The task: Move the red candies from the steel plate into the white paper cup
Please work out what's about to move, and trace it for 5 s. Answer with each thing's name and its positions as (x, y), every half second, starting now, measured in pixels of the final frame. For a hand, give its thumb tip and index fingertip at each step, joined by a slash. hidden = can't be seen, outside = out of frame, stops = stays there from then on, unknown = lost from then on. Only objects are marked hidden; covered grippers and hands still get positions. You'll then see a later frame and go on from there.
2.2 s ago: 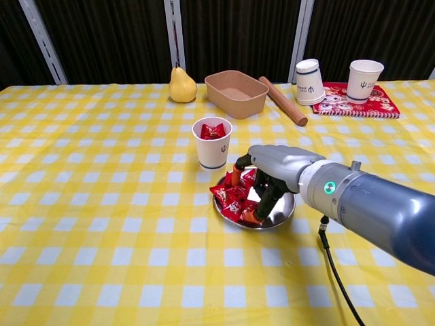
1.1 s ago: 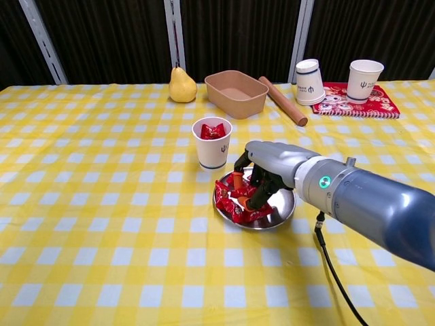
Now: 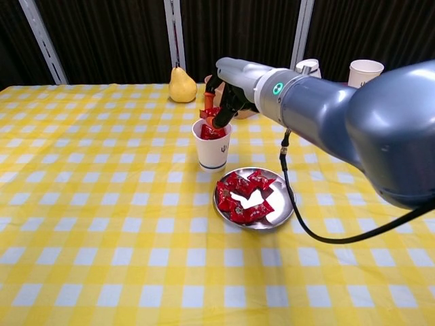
red wrapped candy: (211, 113) (207, 124) (213, 132) stops
red wrapped candy: (258, 212) (258, 212) (258, 212) (258, 212) (258, 212) (258, 212) (256, 212) (262, 206) (262, 206) (262, 205) (257, 187)
red wrapped candy: (241, 184) (241, 184) (241, 184) (241, 184) (241, 184) (240, 184) (240, 183) (249, 183) stops
right robot hand: (207, 119)/(208, 110) (203, 129)/(200, 119) (210, 122)/(203, 99) (202, 136)/(194, 110) (231, 187)/(217, 158) (242, 201)/(229, 175) (252, 211)/(241, 188) (262, 211)/(254, 190) (264, 210)/(259, 194) (265, 207)/(262, 197) (260, 187)/(259, 181)

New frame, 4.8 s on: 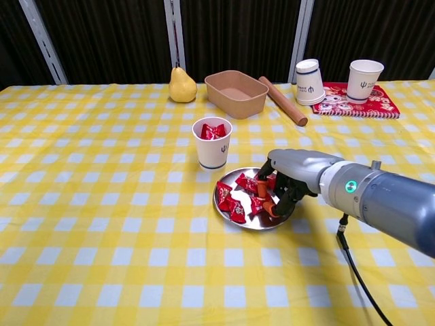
red wrapped candy: (261, 204) (252, 162) (233, 104) (219, 124) (224, 127) stops
right robot hand: (264, 204)/(262, 198) (256, 163)/(254, 156) (235, 106)/(237, 98) (222, 124)/(222, 117) (223, 127)/(220, 117) (240, 158)/(233, 146) (253, 200)/(245, 182) (251, 217)/(244, 196) (245, 221)/(239, 201) (240, 223)/(234, 205) (239, 213)/(234, 203)

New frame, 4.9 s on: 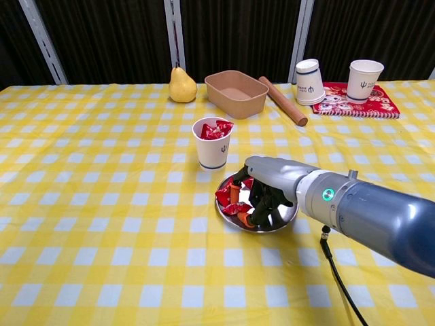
red wrapped candy: (237, 209) (240, 204) (230, 144) (211, 109) (206, 125) stops
right robot hand: (239, 214)/(234, 204) (239, 209)/(235, 200) (230, 148)/(227, 140) (211, 113)/(209, 105) (205, 128)/(204, 121) (206, 124)/(198, 106) (215, 127)/(205, 106) (240, 156)/(228, 134) (268, 184)/(255, 160) (270, 197)/(260, 166) (264, 196)/(258, 173)

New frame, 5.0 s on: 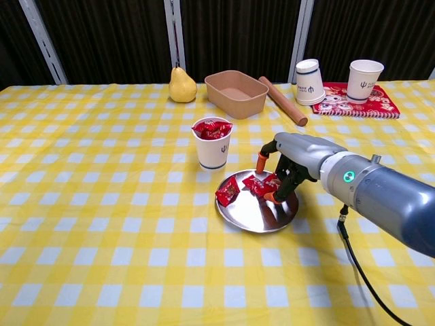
red wrapped candy: (205, 126) (205, 126) (205, 126) (205, 126) (205, 126) (205, 126) (204, 125) (197, 120) (192, 136) (191, 146) (191, 146)
red wrapped candy: (275, 183) (276, 187) (278, 193) (277, 191) (263, 169) (241, 135) (226, 125) (223, 129) stops
right robot hand: (264, 196)/(258, 173) (271, 200)/(265, 179) (273, 201)/(272, 189) (271, 191)/(271, 187) (257, 168)/(257, 164) (235, 133)/(235, 130) (220, 123)/(221, 119) (211, 125)/(209, 118) (205, 128)/(200, 114) (213, 122)/(205, 104) (218, 119)/(208, 100)

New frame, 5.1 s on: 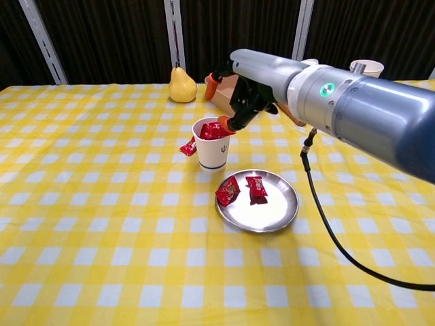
red wrapped candy: (222, 131) (222, 132) (203, 141) (201, 136) (211, 132) stops
right robot hand: (218, 120)/(207, 100) (192, 133)/(183, 113) (175, 153)/(168, 134) (165, 129)/(156, 107) (208, 97)/(194, 64) (323, 75)/(307, 27) (434, 68)/(429, 16) outside outside outside outside
left robot hand: outside outside outside outside outside outside outside (24, 116)/(44, 79) (117, 132)/(125, 108) (167, 149)/(172, 129) (189, 154)/(192, 136)

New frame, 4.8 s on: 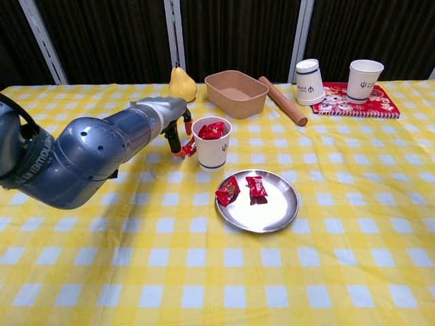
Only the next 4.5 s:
red wrapped candy: (192, 146) (194, 143) (186, 138) (179, 122) (198, 105) (207, 86) (202, 113) (197, 128) stops
red wrapped candy: (211, 132) (211, 132) (210, 132) (207, 132) (213, 134) (200, 133) (203, 134) stops
left robot hand: (185, 153)/(189, 134) (194, 156)/(196, 138) (186, 147)/(188, 134) (179, 131)/(181, 120) (200, 114)/(201, 103) (207, 97)/(211, 89) (204, 120)/(210, 105) (210, 119)/(216, 95) (183, 85)/(198, 24) outside

